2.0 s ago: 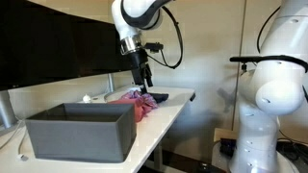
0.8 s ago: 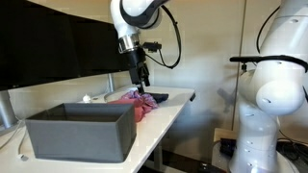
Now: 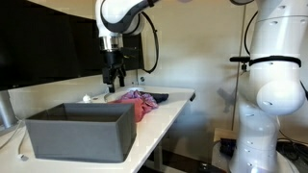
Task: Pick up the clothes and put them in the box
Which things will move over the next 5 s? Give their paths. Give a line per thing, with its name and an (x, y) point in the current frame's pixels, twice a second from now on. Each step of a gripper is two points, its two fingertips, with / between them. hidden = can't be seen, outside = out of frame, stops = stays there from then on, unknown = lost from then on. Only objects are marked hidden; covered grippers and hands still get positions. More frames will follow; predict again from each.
gripper: (123, 87)/(113, 92) (115, 91)/(103, 97) (123, 90)/(112, 96) (131, 94)/(120, 100) (133, 98)/(124, 104) (134, 100)/(126, 107) (128, 104)/(120, 112) (126, 104)/(117, 112) (127, 103)/(117, 112) (127, 103)/(117, 112) (127, 107)/(118, 115)

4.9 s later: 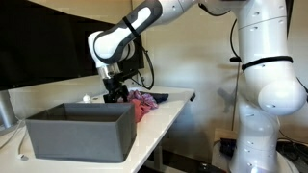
pink garment: (125, 110) (123, 111) (122, 112) (121, 113) (120, 113) (120, 109) (113, 99) (100, 86) (78, 81) (62, 82) (55, 86)
gripper: (127, 105)/(117, 114) (127, 110)/(117, 119) (121, 114)/(116, 119) (117, 117)/(116, 119) (119, 117)/(117, 119) (120, 110)/(118, 112) (115, 98)/(113, 99) (103, 82)/(100, 83) (84, 71)/(81, 72) (64, 79)/(59, 79) (61, 79)/(55, 79)

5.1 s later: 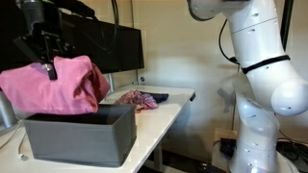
pink garment: (54, 86) (73, 92) (91, 97) (96, 103) (89, 105) (81, 108) (85, 116) (89, 124) (91, 124) (92, 124) (94, 124)
gripper: (62, 79)/(56, 79) (79, 82)/(73, 83) (94, 91)/(89, 92) (99, 99)/(94, 101) (90, 103)/(86, 105) (83, 102)/(78, 103) (90, 112)/(86, 114) (93, 129)/(89, 132) (96, 129)/(92, 131) (98, 126)/(88, 132) (96, 115)/(76, 126)

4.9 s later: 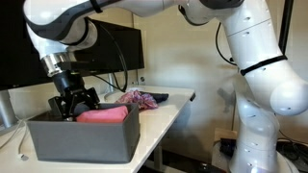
gripper: (97, 117)/(78, 128) (91, 104)/(68, 113) (91, 92)/(69, 100) (96, 82)/(76, 88) (108, 76)/(90, 81) (120, 75)/(103, 79) (129, 74)/(114, 79) (131, 74)/(116, 79) (129, 77)/(114, 82) (130, 81)/(116, 86) (137, 81)/(123, 86)

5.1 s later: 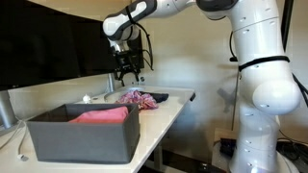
floral patterned garment: (138, 101) (138, 101) (138, 101) (138, 101) (139, 102) (138, 102) (136, 102) (124, 98) (110, 89) (103, 75) (93, 64)
gripper: (137, 81)/(124, 86) (140, 86)/(128, 91) (137, 95)/(125, 100) (138, 97)/(127, 103) (136, 100)/(130, 103) (134, 101)/(131, 103) (132, 101)/(129, 102) (127, 90)/(124, 91) (116, 79)/(113, 80) (110, 65)/(106, 66) (101, 50)/(96, 51)

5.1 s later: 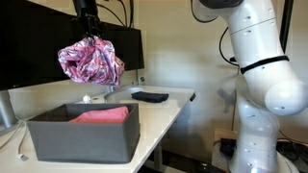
floral patterned garment: (91, 62) (79, 57) (66, 65) (64, 79) (75, 89) (87, 99) (93, 107) (94, 111) (94, 112) (88, 111) (87, 111)
gripper: (100, 49)/(95, 49) (90, 40)/(85, 39) (78, 44)/(72, 43) (78, 56)/(71, 55) (97, 74)/(91, 74) (110, 88)/(105, 89) (108, 99)/(104, 101) (108, 110)/(104, 113) (109, 114)/(105, 118) (97, 102)/(86, 110) (84, 85)/(61, 93)

